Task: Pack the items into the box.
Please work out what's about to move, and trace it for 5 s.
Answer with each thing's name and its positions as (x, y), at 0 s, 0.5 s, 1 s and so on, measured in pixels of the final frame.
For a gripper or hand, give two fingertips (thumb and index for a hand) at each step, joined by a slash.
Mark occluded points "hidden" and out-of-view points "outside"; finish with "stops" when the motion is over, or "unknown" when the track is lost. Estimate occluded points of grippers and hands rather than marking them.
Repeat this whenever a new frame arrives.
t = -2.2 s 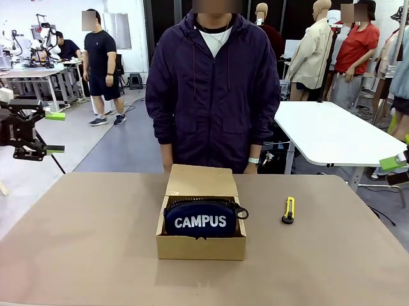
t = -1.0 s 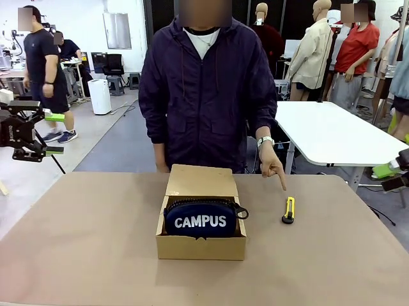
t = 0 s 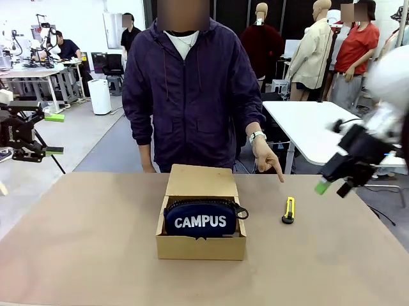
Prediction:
hand on the left: (157, 176)/(153, 185) (158, 176)/(154, 185) (162, 176)/(159, 185) (166, 176)/(162, 184) (169, 175)/(166, 184) (171, 175)/(167, 183) stops
hand on the right: (261, 171)/(282, 182) (257, 169)/(275, 180) (238, 168)/(245, 174) (237, 171)/(241, 176) (241, 174)/(244, 181) stops
robot's right gripper: (342, 196)/(321, 192) (329, 201)/(307, 205) (328, 201)/(306, 205) (309, 202)/(286, 206) (302, 203)/(277, 205) (304, 203)/(279, 199) (304, 205)/(280, 198) (302, 214)/(277, 207) (302, 214)/(278, 207) (300, 212)/(280, 207) (292, 210)/(284, 209)

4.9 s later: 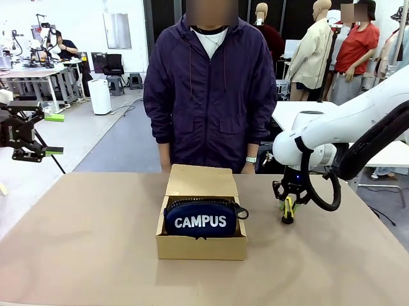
yellow utility knife: (288, 210) (288, 208) (292, 197) (295, 188) (292, 182) (266, 189) (239, 196) (215, 204) (207, 217) (206, 223) hidden
robot's right gripper: (294, 211)/(283, 208) (292, 210)/(284, 209) (294, 197)/(287, 196) (302, 177)/(295, 176) (295, 178)/(288, 178) (242, 167)/(237, 168) (219, 185)/(216, 189) (215, 204)/(212, 209) (205, 217)/(203, 223) (207, 214)/(203, 226) (213, 198)/(204, 214)

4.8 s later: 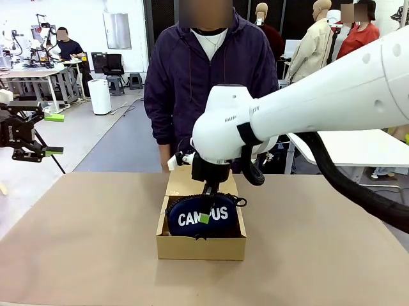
hand on the left: (173, 176)/(169, 184) (172, 176)/(168, 184) (172, 175)/(168, 183) (171, 175)/(167, 183) (170, 174)/(167, 183) (171, 116)/(171, 127) (164, 2)/(155, 0) (190, 178)/(179, 191) (190, 176)/(181, 189) (192, 161)/(185, 171) (179, 168)/(174, 178)
hand on the right: (242, 175)/(245, 184) (241, 175)/(244, 184) (240, 175)/(243, 184) (239, 175)/(242, 184) (238, 175)/(242, 183) (246, 122)/(249, 134) (244, 3)/(252, 0) (203, 178)/(215, 191) (201, 175)/(213, 189) (201, 157)/(208, 168) (230, 168)/(235, 177)
robot's left gripper: (63, 121)/(63, 150) (63, 121)/(62, 150) (63, 121)/(62, 150) (63, 121)/(62, 150) (63, 121)/(62, 150) (63, 121)/(62, 150) (63, 121)/(62, 150) (63, 121)/(62, 150) (67, 124)/(64, 153) (112, 162)/(97, 182) (121, 157)/(107, 178)
robot's right gripper: (210, 208)/(203, 224) (234, 177)/(221, 184) (275, 158)/(259, 139) (314, 151)/(313, 120) (316, 157)/(315, 127) (317, 155)/(316, 125) (317, 155)/(316, 125) (317, 155)/(316, 125) (312, 159)/(310, 129) (289, 186)/(269, 171) (288, 191)/(267, 177)

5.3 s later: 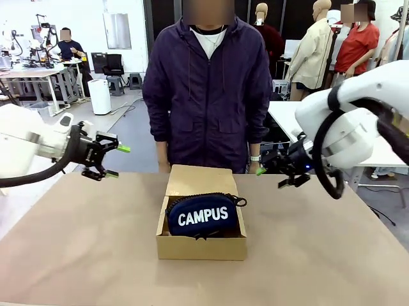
navy CAMPUS pouch: (203, 216) (203, 216) (203, 216) (202, 217) (202, 218) (201, 219) (201, 220) (199, 222) (199, 224) stops
cardboard box with hinged lid: (201, 215) (201, 215) (201, 215) (201, 214) (201, 212) (201, 210) (201, 205) (199, 203) stops
hand on the left: (171, 173)/(167, 182) (180, 171)/(177, 180) (179, 171)/(175, 180) (174, 172)/(170, 180) (171, 172)/(167, 180) (167, 172)/(164, 180) stops
robot's left gripper: (130, 152)/(119, 175) (149, 166)/(142, 188) (163, 170)/(159, 192) (169, 166)/(168, 188) (172, 170)/(172, 184) (178, 177)/(177, 182) (177, 176)/(176, 182) (174, 170)/(174, 175) (167, 177)/(168, 182) stops
robot's right gripper: (277, 187)/(257, 173) (254, 188)/(240, 172) (238, 189)/(231, 169) (231, 191)/(226, 170) (227, 185)/(225, 172) (225, 180)/(225, 176) (225, 177)/(225, 172) (226, 174)/(226, 170) (225, 173)/(225, 169) (224, 175)/(224, 172) (224, 176)/(224, 173)

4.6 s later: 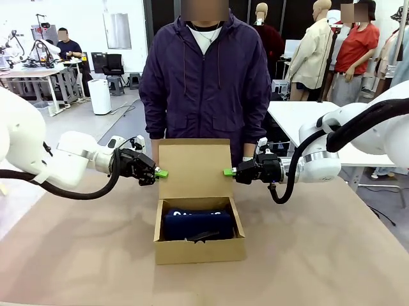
cardboard box with hinged lid: (197, 204) (197, 204) (197, 203) (198, 204) (198, 209) (198, 217) (199, 225) (199, 230) stops
robot's left gripper: (167, 176)/(167, 180) (168, 177)/(168, 181) (170, 173)/(170, 174) (171, 172)/(172, 171) (169, 174)/(170, 171) (165, 192)/(167, 188) (160, 197)/(166, 186) (136, 201)/(143, 182) (141, 181)/(145, 166) (171, 205)/(177, 192) (169, 219)/(178, 207)
robot's right gripper: (224, 176)/(224, 173) (224, 176)/(224, 174) (221, 175)/(222, 173) (221, 175)/(222, 175) (221, 180)/(222, 181) (224, 187)/(225, 190) (228, 197)/(230, 207) (250, 189)/(254, 206) (259, 177)/(259, 188) (225, 192)/(224, 204) (222, 206)/(224, 220)

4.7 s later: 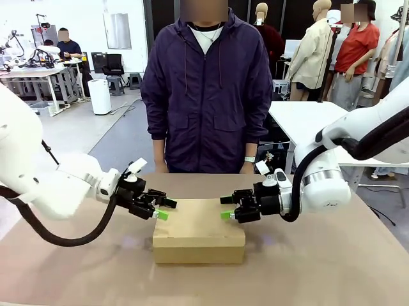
hand on the left: (169, 173)/(164, 181) (171, 173)/(166, 181) (173, 173)/(168, 182) (171, 180)/(166, 186) (169, 188)/(163, 191) (168, 197)/(162, 200) (170, 215)/(166, 221) (173, 232)/(171, 242) (168, 234)/(157, 250) (167, 191)/(159, 202) (165, 168)/(160, 175)
hand on the right: (240, 175)/(243, 183) (242, 175)/(246, 183) (244, 175)/(248, 183) (241, 179)/(245, 189) (237, 185)/(242, 197) (234, 194)/(238, 206) (229, 213)/(232, 223) (225, 232)/(226, 240) (235, 235)/(240, 252) (235, 196)/(240, 208) (233, 174)/(237, 181)
robot's left gripper: (170, 216)/(177, 204) (170, 219)/(178, 207) (156, 203)/(164, 194) (101, 149)/(104, 162) (48, 123)/(55, 148) (54, 125)/(59, 150) stops
robot's right gripper: (220, 202)/(221, 215) (223, 206)/(224, 221) (231, 189)/(233, 198) (277, 155)/(280, 141) (336, 157)/(342, 135) (326, 158)/(331, 136) stops

